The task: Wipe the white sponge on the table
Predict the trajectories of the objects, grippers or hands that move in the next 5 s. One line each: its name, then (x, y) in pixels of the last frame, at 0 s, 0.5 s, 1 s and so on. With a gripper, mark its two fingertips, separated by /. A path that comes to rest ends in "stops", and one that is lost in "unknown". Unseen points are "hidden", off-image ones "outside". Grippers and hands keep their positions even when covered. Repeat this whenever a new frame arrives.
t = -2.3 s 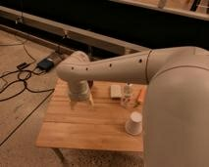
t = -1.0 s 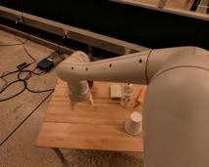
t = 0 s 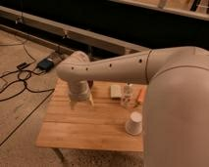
robot's right gripper: (73, 110)/(94, 108) (73, 110)/(94, 108) (80, 111)/(99, 108) (91, 109)/(108, 105) (96, 105)/(111, 100) (100, 102)/(114, 97) (103, 100)/(116, 94) (105, 99)/(118, 93) (105, 98)/(118, 92) (105, 97)/(118, 90) (106, 98)/(119, 91)

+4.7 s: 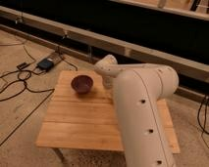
white sponge: hidden hidden hidden hidden (112, 94) (106, 100) (100, 106) (104, 109) (108, 107) (110, 101) (101, 99)
robot's right gripper: (106, 97)/(119, 90) (107, 98)/(119, 92) (111, 97)/(115, 95) (112, 96)/(113, 95) (108, 97)/(109, 97) (101, 103)/(103, 102) (95, 108)/(96, 108) (99, 113)/(101, 113) (107, 111)/(109, 110) (107, 105)/(108, 104) (98, 102)/(99, 102)

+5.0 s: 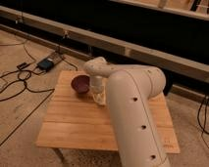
white sponge: (101, 99) (93, 104) (91, 110) (101, 116) (111, 114) (116, 110) (112, 105) (103, 100) (95, 102) (88, 107) (89, 112)
robot's right gripper: (98, 102)/(99, 102) (90, 107)/(91, 107) (88, 113)/(90, 113) (96, 118)/(98, 118) (107, 116)/(108, 116) (114, 111)/(115, 111) (107, 107)/(108, 106) (99, 104)/(100, 104) (91, 106)/(92, 106) (85, 109)/(86, 109) (86, 117)/(87, 116)

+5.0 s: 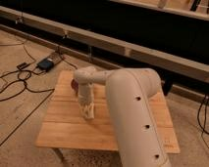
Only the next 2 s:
white sponge: (89, 112) (96, 116) (103, 114) (107, 111) (105, 106)
robot's right gripper: (86, 117)/(87, 116) (93, 118)/(94, 118) (102, 117)/(104, 117) (106, 112)/(107, 112) (100, 107)/(101, 107)

